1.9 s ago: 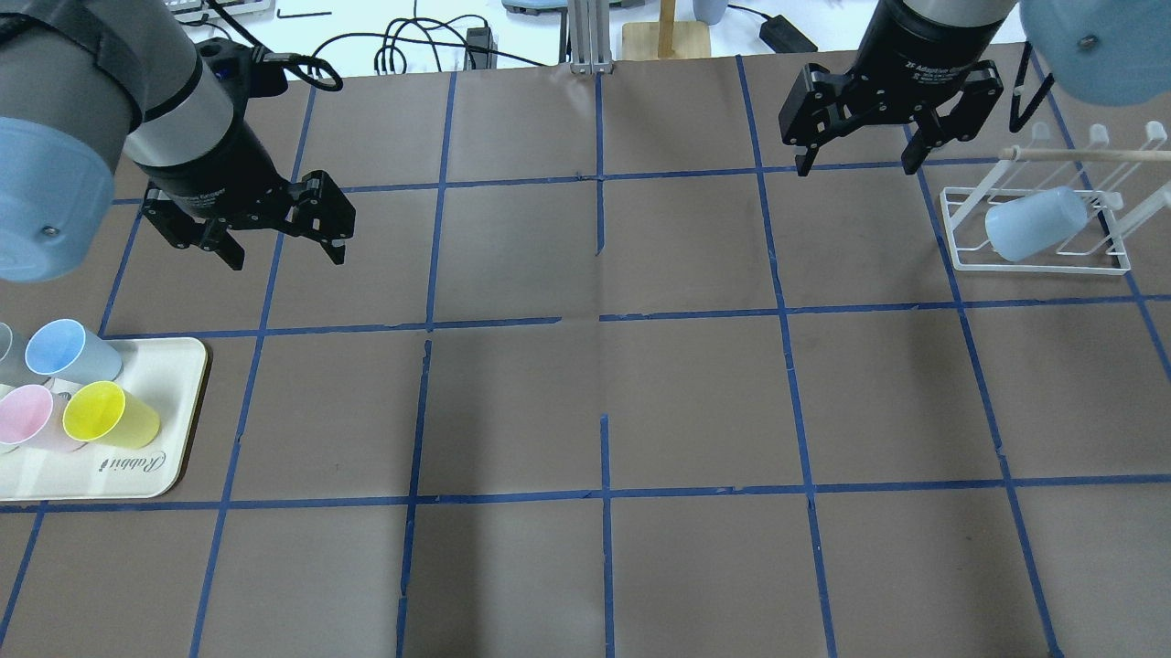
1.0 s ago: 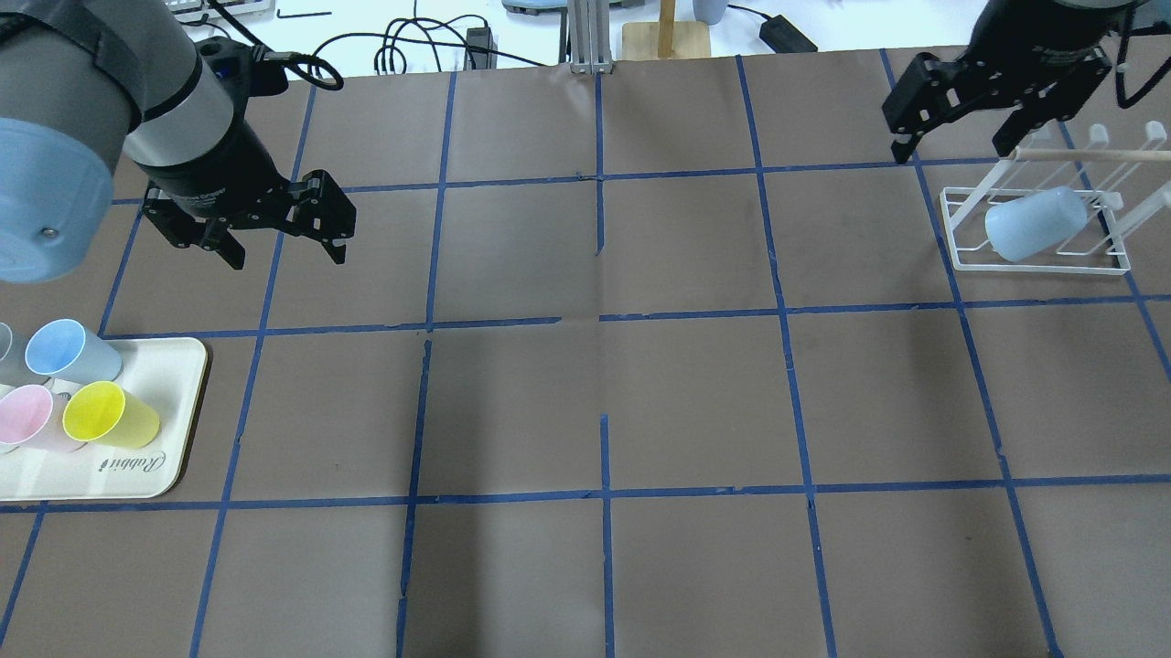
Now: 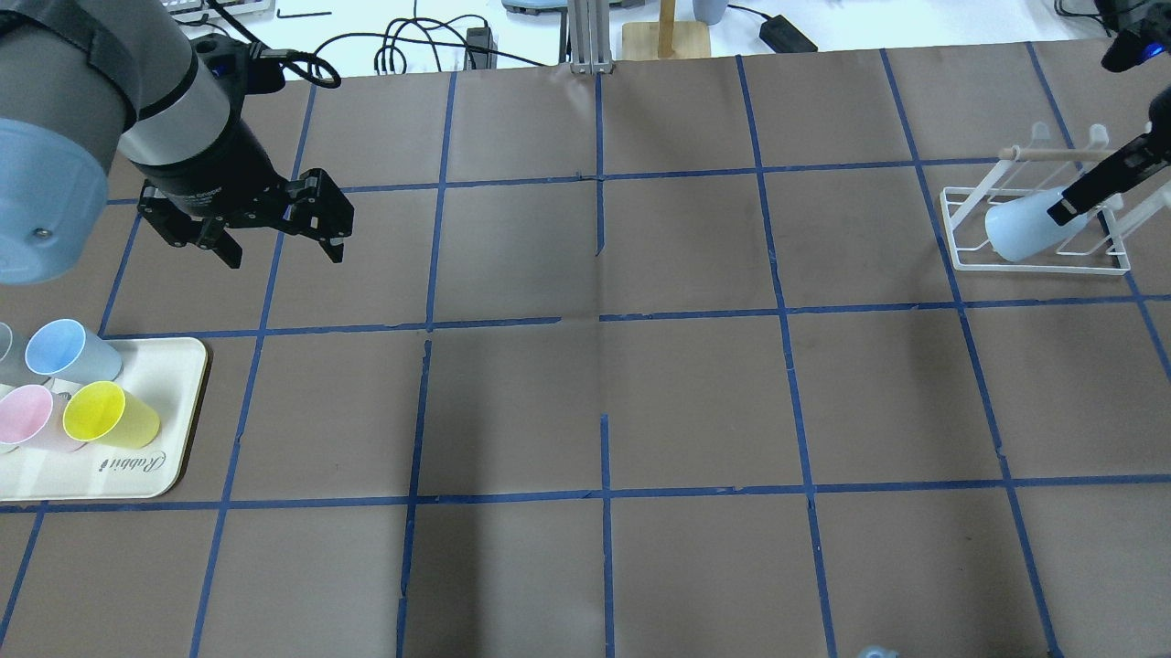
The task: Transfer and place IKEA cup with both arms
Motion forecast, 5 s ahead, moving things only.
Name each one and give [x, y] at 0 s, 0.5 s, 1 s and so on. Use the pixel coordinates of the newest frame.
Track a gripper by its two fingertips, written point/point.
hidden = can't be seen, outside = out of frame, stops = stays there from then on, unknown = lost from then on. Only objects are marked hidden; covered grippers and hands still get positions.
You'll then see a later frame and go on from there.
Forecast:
light blue cup: [1036, 223] [1036, 223] [1036, 223] [1036, 223] [1036, 223] [1034, 224] [1034, 223] [1045, 215] [1077, 206] [1107, 200] [1053, 176]
robot's left gripper: [242, 259]/[334, 254] [241, 259]/[333, 253] [239, 260]/[332, 254] [238, 256]/[331, 250] [235, 252]/[329, 245] [249, 259]/[340, 253] [259, 261]/[349, 253] [271, 255]/[356, 246] [284, 243]/[365, 226] [328, 216]/[390, 169] [346, 180]/[385, 108]
robot's right gripper: [1057, 216]/[1114, 184] [1054, 229]/[1101, 194] [1041, 223]/[1086, 189] [1034, 228]/[1077, 195] [1028, 229]/[1070, 197] [1026, 231]/[1067, 201] [1027, 229]/[1058, 206] [1039, 219]/[1072, 195] [1072, 210]/[1107, 183] [1116, 207]/[1158, 176] [1068, 185]/[1104, 157]

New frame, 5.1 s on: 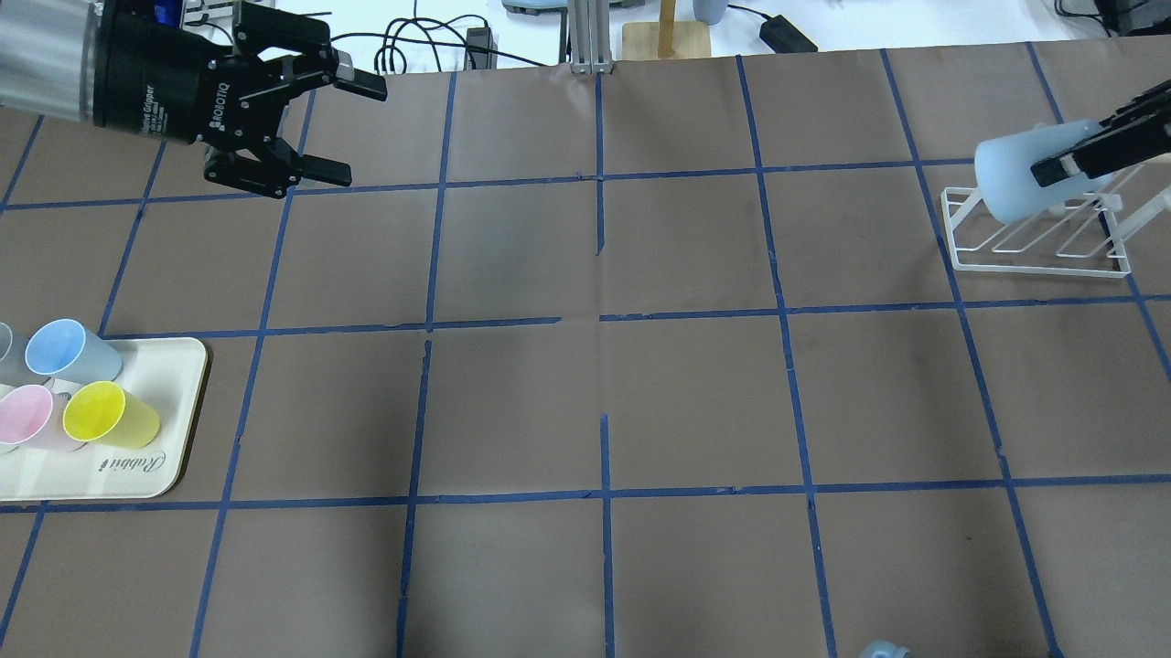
light blue cup: [1039, 170] [892, 142] [718, 139] [637, 140] [618, 136] [616, 129] [614, 122] [613, 117] [614, 113] [607, 112] [548, 122]
robot's left gripper: [353, 173]/[386, 95] [394, 135]/[399, 33] [444, 100]/outside [495, 128]/[486, 14] [534, 127]/[522, 3] [587, 131]/outside [611, 126]/[601, 1] [631, 89]/[629, 40] [632, 73]/[631, 44] [624, 67]/[623, 36] [551, 73]/[551, 50]
robot's right gripper: [1042, 175]/[1074, 149] [889, 144]/[908, 121] [722, 142]/[736, 118] [640, 149]/[655, 119] [625, 141]/[641, 111] [621, 131]/[637, 102] [620, 125]/[636, 97] [620, 121]/[637, 94] [626, 118]/[648, 86] [632, 121]/[656, 84] [683, 164]/[715, 127]

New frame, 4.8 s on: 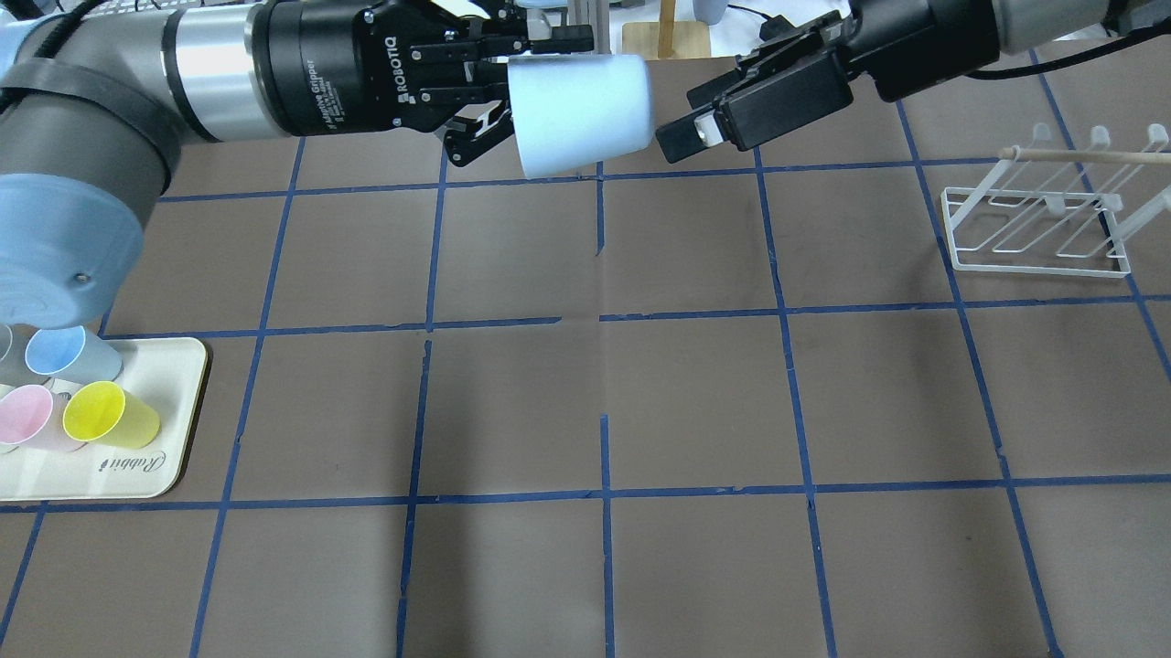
light blue cup: [580, 113] [476, 143] [372, 217] [205, 285] [108, 311] [110, 320] [123, 338] [129, 344] [140, 354] stops
robot's left gripper: [594, 69]/[593, 40] [484, 103]/[484, 99] [401, 196]/[403, 194] [233, 280]/[236, 280] [137, 310]/[139, 311] [140, 318]/[142, 319] [151, 336]/[154, 337] [154, 341]/[157, 342] [146, 349]/[168, 352] [102, 330]/[163, 340] [86, 284]/[156, 291]
robot's right gripper: [659, 143]/[687, 107] [747, 215]/[790, 177] [866, 247]/[947, 217] [893, 205]/[994, 197] [849, 188]/[946, 185] [827, 182]/[923, 181] stops

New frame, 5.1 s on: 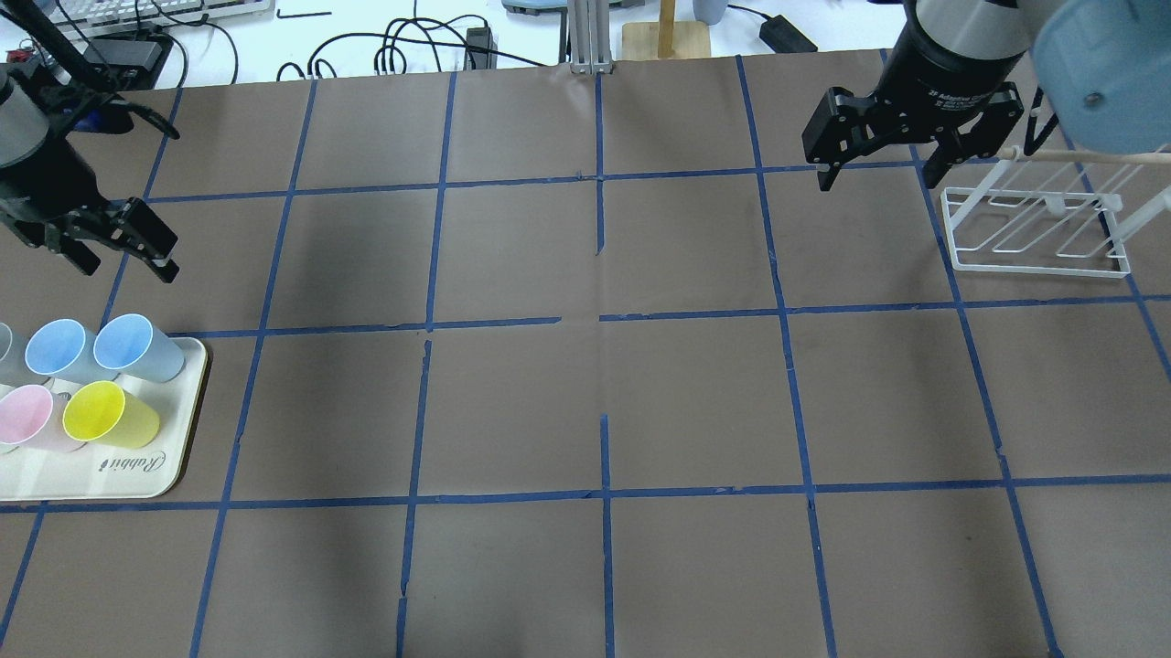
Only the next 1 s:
robot's left gripper: [98, 266]/[171, 274] [191, 221]/[276, 230] [229, 246]/[323, 249]

